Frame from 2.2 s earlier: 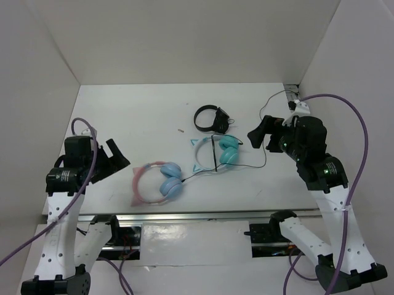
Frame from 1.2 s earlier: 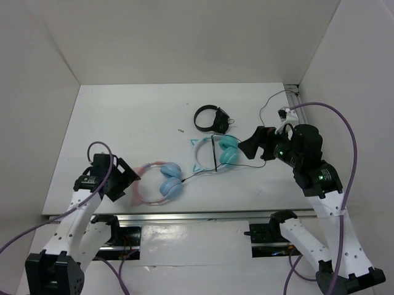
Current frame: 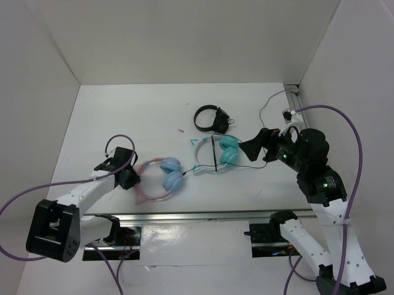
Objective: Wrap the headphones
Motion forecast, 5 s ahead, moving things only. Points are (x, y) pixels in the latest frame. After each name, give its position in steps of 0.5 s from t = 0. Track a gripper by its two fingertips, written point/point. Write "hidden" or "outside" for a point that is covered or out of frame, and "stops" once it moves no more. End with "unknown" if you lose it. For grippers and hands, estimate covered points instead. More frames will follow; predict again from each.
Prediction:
pink and blue cat-ear headphones: (159, 179) (158, 164) (157, 129) (155, 108) (155, 101) (157, 93) (158, 92) (156, 90) (162, 102) (188, 142) (203, 170)
thin black headphone cable: (261, 151) (259, 149) (246, 139) (238, 145) (232, 155) (225, 151) (225, 150) (229, 148) (236, 145) (242, 150) (240, 160)
robot's left gripper: (134, 184)/(138, 182) (135, 177)/(137, 176) (128, 137)/(131, 135) (119, 107)/(122, 106) (126, 99)/(129, 98) (125, 96)/(128, 95) (126, 96)/(129, 95) (125, 95)/(129, 94) (125, 99)/(129, 98) (165, 128)/(168, 130) (194, 156)/(195, 158)
robot's right gripper: (240, 144)/(258, 141) (242, 142)/(260, 140) (239, 134)/(255, 130) (236, 127)/(253, 123) (230, 137)/(243, 125) (228, 141)/(240, 128) (210, 146)/(219, 133) (206, 139)/(206, 139) (228, 128)/(228, 128) (232, 126)/(232, 126) (231, 132)/(231, 132)

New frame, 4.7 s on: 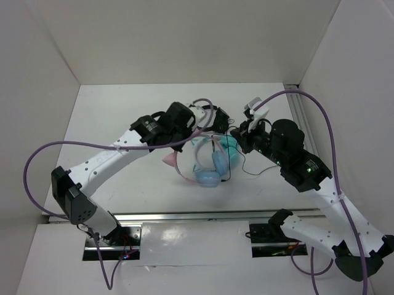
pink and blue cat-ear headphones: (198, 161) (206, 175) (209, 178) (205, 162) (196, 131) (181, 109) (164, 104) (163, 134) (175, 150) (182, 161) (177, 179)
thin black headphone cable: (240, 157) (239, 163) (239, 167) (232, 155) (204, 139) (186, 128) (168, 131) (179, 154) (191, 154) (196, 156) (188, 166)
robot's left gripper: (180, 142)/(183, 144) (194, 156)/(196, 159) (196, 155)/(198, 158) (178, 137)/(181, 140) (164, 117)/(168, 118) (145, 105)/(148, 104) (127, 103)/(130, 102) (136, 132)/(139, 132) (148, 154)/(151, 154) (154, 156)/(157, 157) (158, 164)/(161, 165)
robot's right gripper: (231, 131)/(231, 131) (229, 133)/(229, 133) (219, 142)/(219, 142) (199, 144)/(201, 142) (181, 153)/(183, 150) (173, 169)/(173, 169) (166, 186)/(166, 186) (182, 162)/(182, 162) (209, 132)/(209, 132) (199, 129)/(200, 127) (202, 122)/(206, 118)

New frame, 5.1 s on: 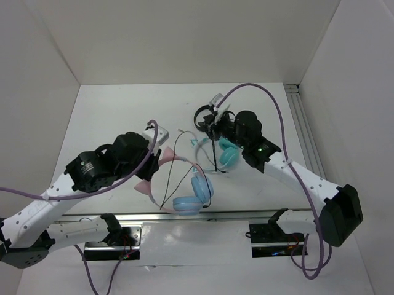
pink and blue cat-ear headphones: (175, 183) (169, 172) (169, 164) (167, 155) (161, 150) (157, 167) (156, 173) (156, 172) (156, 146) (153, 119) (154, 136)
thin black headphone cable: (186, 168) (177, 168) (173, 161) (169, 152) (163, 144) (161, 144) (165, 153) (172, 156) (162, 134) (159, 115) (165, 125)
robot's left gripper: (156, 165)/(158, 167) (145, 158)/(148, 159) (143, 151)/(146, 152) (138, 144)/(142, 145) (130, 140)/(134, 140) (128, 158)/(131, 159) (129, 163)/(132, 163) (129, 164)/(132, 164) (126, 139)/(129, 139) (124, 120)/(127, 120) (126, 138)/(129, 137)
robot's right gripper: (198, 123)/(203, 118) (182, 149)/(190, 138) (181, 154)/(187, 143) (173, 171)/(177, 163) (172, 168)/(172, 168) (184, 119)/(184, 119) (193, 122)/(193, 122) (209, 115)/(209, 115) (183, 135)/(183, 135) (190, 139)/(190, 139) (210, 133)/(210, 133)

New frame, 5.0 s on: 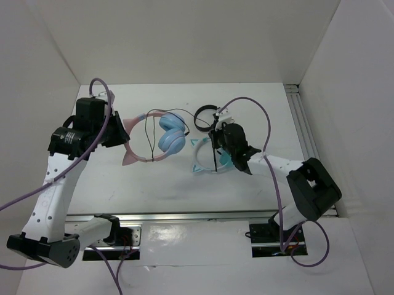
pink and blue cat-ear headphones: (155, 136) (149, 127) (144, 115) (142, 121) (150, 126) (155, 126) (162, 134) (170, 145) (176, 154) (174, 160) (164, 153)
thin black headphone cable: (165, 125) (163, 122) (157, 118) (150, 123) (151, 124) (156, 123) (163, 131) (172, 145) (178, 155) (177, 159) (169, 152)
robot's left gripper: (126, 138)/(129, 137) (118, 128)/(121, 127) (115, 119)/(117, 117) (115, 126)/(118, 125) (124, 131)/(126, 129) (128, 125)/(131, 124) (132, 127)/(135, 127) (151, 134)/(154, 135) (154, 139)/(157, 140) (152, 146)/(155, 147) (139, 145)/(141, 145)
robot's right gripper: (210, 133)/(210, 133) (204, 146)/(204, 146) (184, 162)/(184, 162) (159, 176)/(159, 176) (149, 166)/(149, 166) (158, 157)/(158, 157) (161, 151)/(161, 151) (179, 139)/(181, 137) (185, 135)/(190, 127) (193, 126)/(200, 117) (191, 123)/(207, 107)

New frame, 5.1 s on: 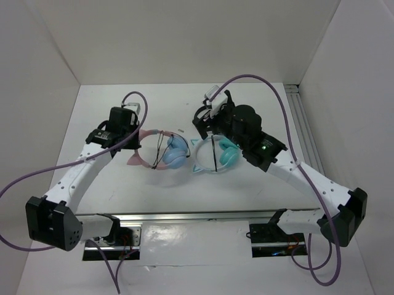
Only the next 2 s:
pink and blue cat-ear headphones: (160, 149) (161, 126) (164, 125) (166, 135) (167, 140)
thin black headphone cable: (166, 148) (166, 124) (167, 123) (168, 133) (169, 138)
robot's left gripper: (136, 143)/(139, 143) (138, 123)/(141, 123) (142, 122)/(144, 122) (143, 132)/(151, 131) (129, 119)/(149, 116)
robot's right gripper: (194, 120)/(212, 103) (194, 127)/(214, 112) (197, 131)/(218, 117) (198, 134)/(218, 119) (202, 132)/(224, 119)

